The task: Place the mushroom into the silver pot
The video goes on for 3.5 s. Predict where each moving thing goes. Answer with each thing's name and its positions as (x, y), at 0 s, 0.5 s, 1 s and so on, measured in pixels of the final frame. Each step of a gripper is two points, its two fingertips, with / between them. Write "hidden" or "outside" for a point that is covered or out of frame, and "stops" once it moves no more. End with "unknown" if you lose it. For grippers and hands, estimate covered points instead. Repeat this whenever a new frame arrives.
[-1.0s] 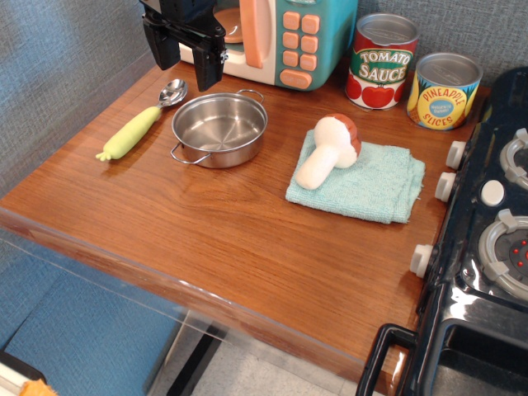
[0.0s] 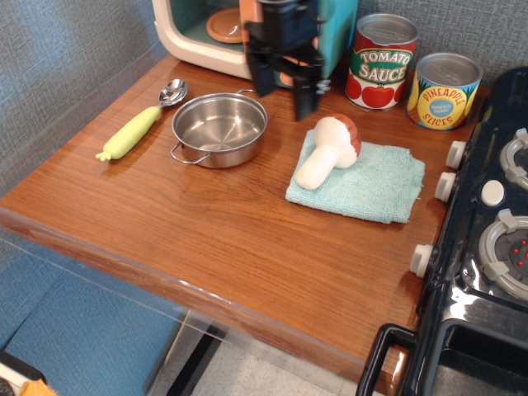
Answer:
plush mushroom: (330, 149) (329, 149) (327, 150) (309, 135) (281, 108) (251, 87) (208, 94) (226, 120)
light blue folded cloth: (356, 177) (356, 177) (361, 181) (367, 185) (370, 186) stops
black robot gripper: (264, 94)/(304, 117) (309, 101)/(351, 128) (312, 127)/(351, 153) (292, 118)/(326, 140) (265, 90)/(296, 107) (234, 69)/(263, 83) (188, 80)/(221, 94) (191, 82)/(233, 103)

